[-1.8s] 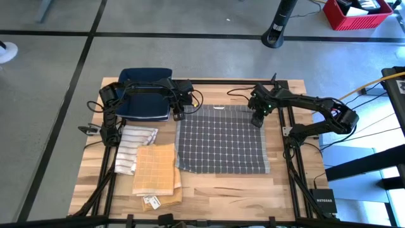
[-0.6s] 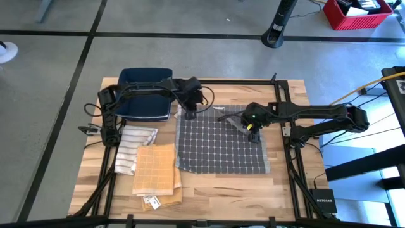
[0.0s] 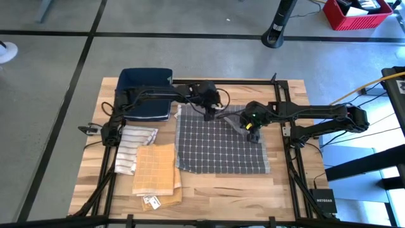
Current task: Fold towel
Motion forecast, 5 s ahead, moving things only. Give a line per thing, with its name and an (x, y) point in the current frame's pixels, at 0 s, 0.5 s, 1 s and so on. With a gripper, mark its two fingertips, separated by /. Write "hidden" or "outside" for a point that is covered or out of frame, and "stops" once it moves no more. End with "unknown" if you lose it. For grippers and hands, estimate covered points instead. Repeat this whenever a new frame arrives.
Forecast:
grey checked towel: (221, 140) (221, 140) (221, 140) (221, 140) (221, 140) (222, 138) (222, 134) (221, 130) (221, 125) stops
robot's left gripper: (218, 104)/(218, 111) (220, 108)/(220, 115) (211, 111)/(211, 116) (194, 113)/(194, 116) (181, 113)/(181, 116) (182, 111)/(182, 111) (181, 102)/(181, 102) (182, 99)/(182, 99) (179, 97)/(179, 97) (178, 96)/(179, 98) (193, 117)/(194, 123)
robot's right gripper: (241, 128)/(241, 128) (240, 127)/(240, 127) (243, 121)/(243, 121) (248, 119)/(248, 119) (251, 118)/(251, 118) (254, 114)/(254, 114) (259, 105)/(259, 105) (258, 98)/(258, 98) (256, 93)/(256, 93) (252, 90)/(254, 88) (240, 119)/(242, 112)

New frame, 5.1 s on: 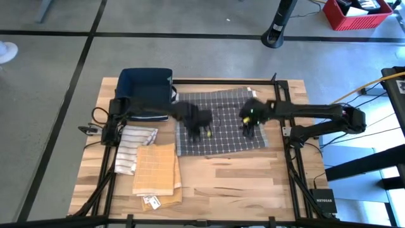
grey checked towel: (221, 123) (221, 130) (223, 141) (225, 148) (225, 148) (225, 148) (225, 148) (225, 148) (225, 148) (225, 147) (222, 143)
robot's left gripper: (196, 126)/(197, 131) (193, 148)/(194, 153) (196, 164)/(197, 169) (199, 149)/(200, 155) (195, 107)/(197, 112) (190, 105)/(192, 109) (186, 109)/(187, 113) (189, 106)/(190, 110) (188, 108)/(189, 113) (189, 110)/(189, 113) (188, 107)/(188, 107)
robot's right gripper: (239, 127)/(241, 121) (249, 150)/(252, 144) (256, 178)/(259, 172) (244, 164)/(246, 157) (241, 155)/(244, 148) (239, 159)/(241, 151) stops

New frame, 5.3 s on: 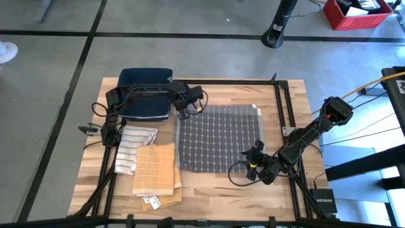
grey checked towel: (220, 139) (218, 132) (217, 131) (217, 131) (221, 136) (228, 148) (230, 152) (229, 155) (226, 158) stops
robot's left gripper: (181, 104)/(181, 104) (174, 103)/(174, 104) (175, 102)/(176, 105) (192, 130)/(193, 136) (189, 156)/(191, 162) (190, 171)/(191, 177) (199, 154)/(200, 161) (186, 152)/(188, 158) (184, 163)/(186, 170) (195, 166)/(196, 173) (192, 162)/(194, 168)
robot's right gripper: (239, 161)/(241, 154) (239, 161)/(241, 154) (239, 162)/(241, 154) (239, 159)/(241, 151) (244, 162)/(245, 155) (255, 179)/(256, 172) (245, 165)/(245, 157) (250, 160)/(251, 152) (254, 164)/(254, 156) (248, 155)/(247, 147) (252, 158)/(250, 147)

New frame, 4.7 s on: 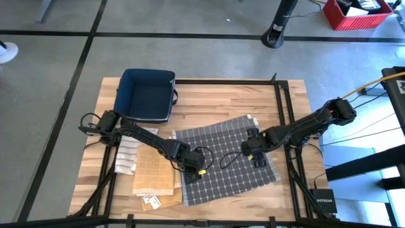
robot's left gripper: (193, 165)/(195, 171) (191, 162)/(193, 168) (189, 155)/(189, 161) (187, 150)/(187, 156) (178, 167)/(178, 174) (174, 172)/(175, 179) (187, 160)/(188, 167) (186, 159)/(187, 168) (186, 143)/(186, 151) (184, 147)/(183, 156) (181, 146)/(181, 155)
robot's right gripper: (250, 155)/(249, 147) (253, 161)/(250, 150) (248, 158)/(248, 148) (254, 158)/(255, 148) (254, 158)/(254, 148) (256, 159)/(257, 150) (255, 162)/(254, 152) (252, 159)/(251, 149) stops

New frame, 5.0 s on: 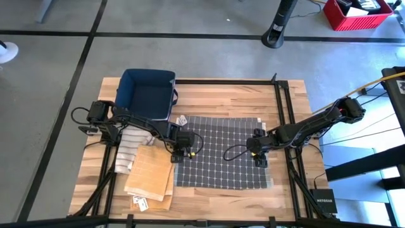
grey checked towel: (223, 153) (223, 153) (223, 153) (223, 153) (223, 153) (222, 152) (222, 151) (222, 139) (220, 136) (220, 148) (221, 158)
robot's left gripper: (181, 146)/(181, 155) (181, 147)/(181, 155) (181, 147)/(181, 155) (181, 147)/(181, 155) (180, 148)/(180, 155) (179, 152)/(179, 152) (185, 148)/(185, 148) (181, 136)/(181, 136) (187, 129)/(187, 129) (176, 162)/(176, 162) (177, 170)/(178, 172)
robot's right gripper: (251, 157)/(251, 147) (261, 162)/(261, 152) (262, 164)/(262, 154) (262, 163)/(262, 153) (264, 160)/(264, 154) (264, 156)/(264, 155) (262, 149)/(262, 149) (266, 136)/(266, 136) (264, 127)/(264, 126) (264, 164)/(264, 164) (266, 178)/(266, 177)

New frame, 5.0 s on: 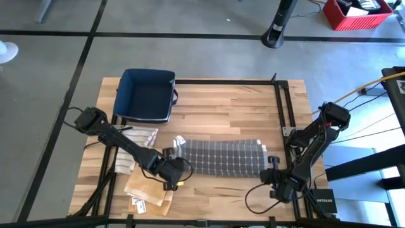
robot's left gripper: (178, 171)/(178, 171) (184, 174)/(184, 181) (191, 155)/(193, 161) (188, 147)/(190, 153) (215, 146)/(215, 152) (208, 151)/(207, 157) (206, 152)/(206, 158) (207, 152)/(206, 158) (211, 153)/(210, 159) (228, 153)/(227, 159) (229, 152)/(229, 157)
robot's right gripper: (265, 178)/(265, 177) (267, 186)/(266, 178) (246, 165)/(247, 158) (247, 158)/(248, 151) (256, 155)/(260, 148) (265, 160)/(273, 155) (257, 157)/(265, 153) (249, 155)/(257, 152) (252, 152)/(254, 151) (253, 151)/(253, 151) (250, 152)/(250, 151)

